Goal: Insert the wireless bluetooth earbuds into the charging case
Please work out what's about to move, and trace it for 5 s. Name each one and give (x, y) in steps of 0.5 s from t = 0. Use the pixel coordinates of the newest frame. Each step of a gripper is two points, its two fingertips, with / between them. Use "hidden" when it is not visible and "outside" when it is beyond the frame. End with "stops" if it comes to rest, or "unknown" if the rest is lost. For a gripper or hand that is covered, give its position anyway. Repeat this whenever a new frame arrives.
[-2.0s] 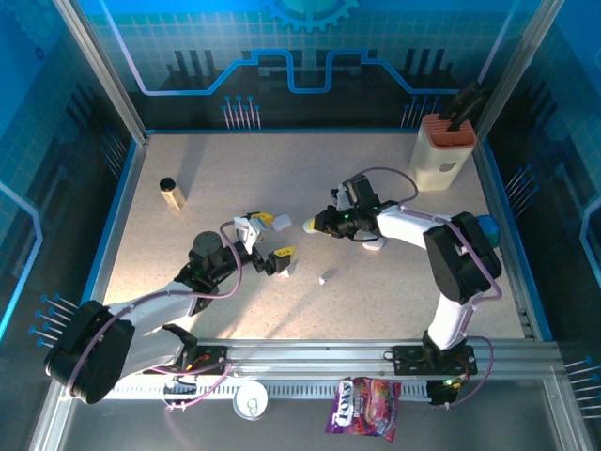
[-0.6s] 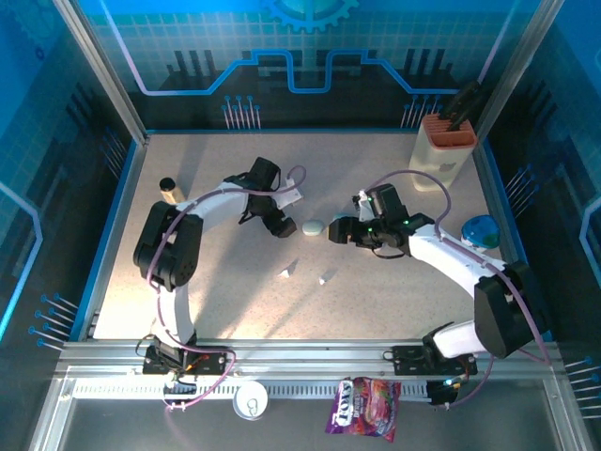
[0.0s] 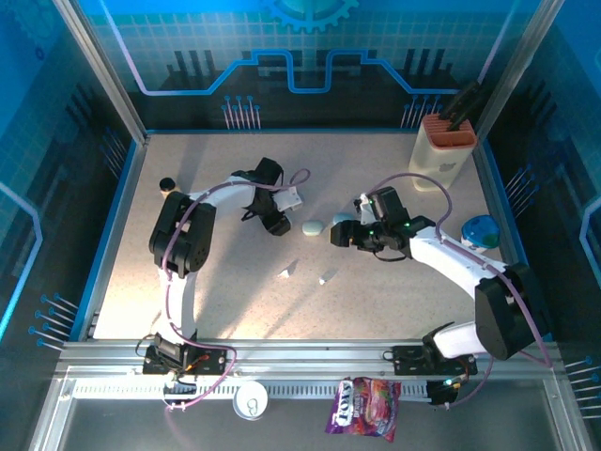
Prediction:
white charging case: hidden (278, 228) (295, 238) (299, 239) (302, 240) (310, 234) (319, 228) (317, 232) (316, 236) (315, 236) (304, 230)
robot's left gripper: (278, 219)/(285, 231) (273, 227)/(278, 237) (295, 234)/(297, 248) (302, 237)/(303, 250) (300, 236)/(302, 252) (295, 222)/(304, 254) (301, 230)/(305, 253) (316, 241)/(316, 257) (318, 238)/(318, 244) (317, 244)/(318, 247) (299, 235)/(300, 239)
robot's right gripper: (333, 238)/(351, 241) (335, 236)/(353, 239) (325, 235)/(339, 236) (305, 241)/(314, 242) (307, 242)/(309, 242) (318, 233)/(320, 233) (332, 229)/(332, 227) (330, 235)/(330, 233) (328, 236)/(328, 234) (327, 231)/(332, 218) (329, 219)/(340, 207)

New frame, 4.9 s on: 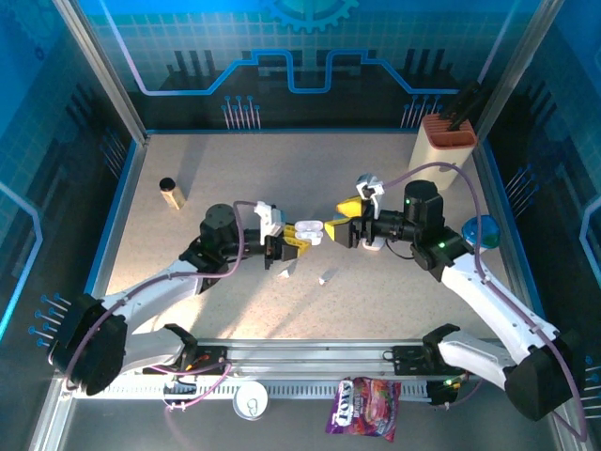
white charging case: (309, 233) (285, 218) (267, 207) (267, 207) (269, 210) (273, 215) (277, 220) (281, 225) (286, 230) stops
white earbud: (285, 273) (285, 273) (285, 273) (285, 273) (292, 262) (305, 243) (317, 224) (311, 221) (294, 228) (284, 234) (284, 235)
robot's left gripper: (309, 238)/(309, 243) (273, 215)/(275, 218) (268, 213)/(271, 216) (268, 213)/(271, 216) (268, 213)/(271, 216) (268, 213)/(271, 216) (274, 224)/(277, 227) (285, 231)/(287, 235) (289, 237)/(290, 242) stops
robot's right gripper: (327, 224)/(337, 209) (325, 230)/(335, 232) (296, 269)/(304, 271) (284, 265)/(292, 267) (282, 272)/(289, 274) (284, 272)/(288, 272) (317, 231)/(320, 230) (319, 213)/(322, 210) (295, 228)/(297, 224) (288, 237)/(290, 233) (289, 243)/(296, 227)

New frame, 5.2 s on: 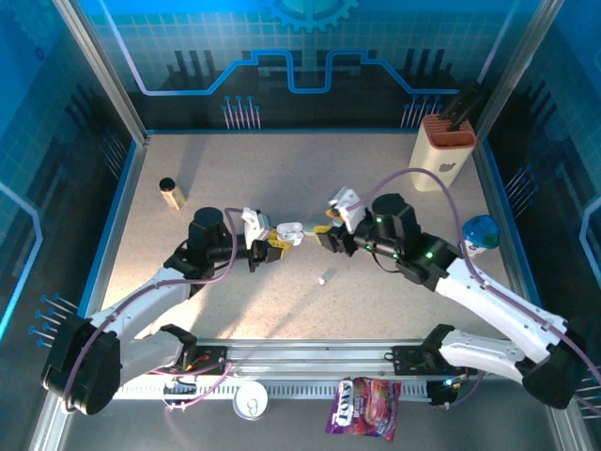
white charging case: (289, 233) (288, 230) (284, 227) (283, 226) (280, 225) (280, 225) (280, 226) (282, 229) stops
white earbud: (322, 280) (322, 280) (322, 280) hidden hidden hidden (310, 270) (305, 237) (298, 222) (291, 230) (290, 232)
robot's left gripper: (289, 240)/(291, 244) (289, 235)/(290, 239) (284, 233)/(286, 237) (283, 232)/(285, 236) (281, 231)/(283, 235) (281, 230)/(283, 234) (282, 231)/(284, 235) (284, 233)/(285, 237) stops
robot's right gripper: (317, 228)/(328, 215) (333, 258)/(346, 254) (314, 274)/(325, 271) (316, 291)/(326, 287) (315, 283)/(323, 282) (315, 283)/(320, 283) (318, 272)/(322, 271) (324, 230)/(327, 228) (300, 226)/(303, 223) (300, 230)/(303, 227) (296, 236)/(303, 228)

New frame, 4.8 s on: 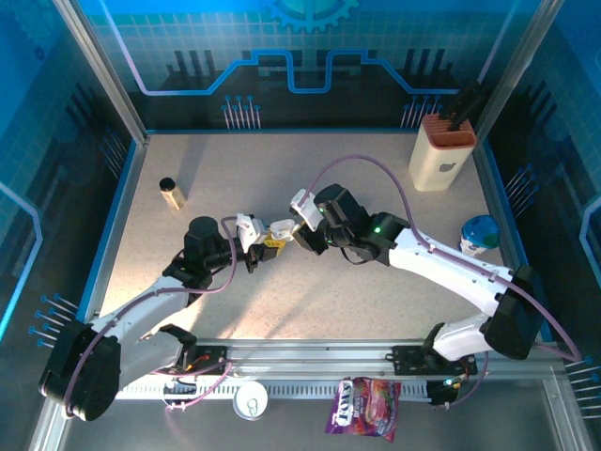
robot's right gripper: (298, 233)/(303, 227) (297, 235)/(307, 224) (311, 219)/(317, 216) (307, 231)/(313, 228) (303, 233)/(308, 230) (298, 236)/(304, 233) (294, 239)/(304, 232) (292, 236)/(304, 229) (294, 236)/(305, 230) (291, 220)/(300, 215) (286, 222)/(291, 220)

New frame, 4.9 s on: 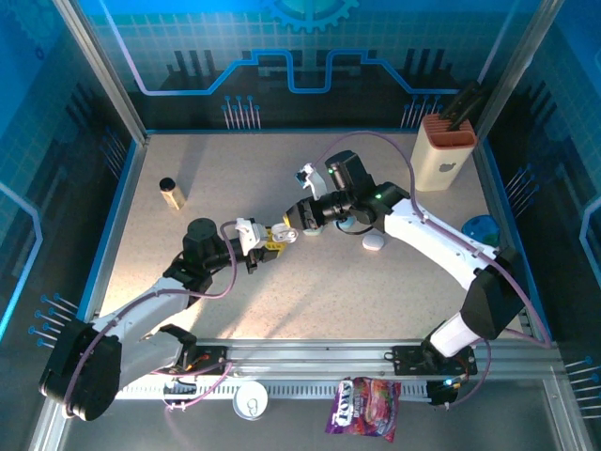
white charging case: (285, 233) (283, 235) (291, 240) (292, 242) (301, 244) (321, 251) (334, 260) stops
robot's left gripper: (284, 237)/(285, 241) (284, 237)/(285, 241) (292, 243)/(292, 247) (292, 244)/(292, 250) (290, 228)/(294, 251) (287, 229)/(296, 263) (289, 233)/(298, 266) (270, 219)/(291, 244) (220, 212)/(252, 224) (200, 213)/(231, 216) (199, 211)/(230, 212)
robot's right gripper: (286, 221)/(291, 218) (288, 230)/(295, 226) (298, 246)/(304, 233) (298, 240)/(299, 236) (301, 239)/(302, 237) (331, 253)/(334, 252) (338, 256)/(345, 256) (341, 249)/(359, 247) (372, 212)/(402, 206) (388, 212)/(418, 208) (387, 212)/(418, 207)

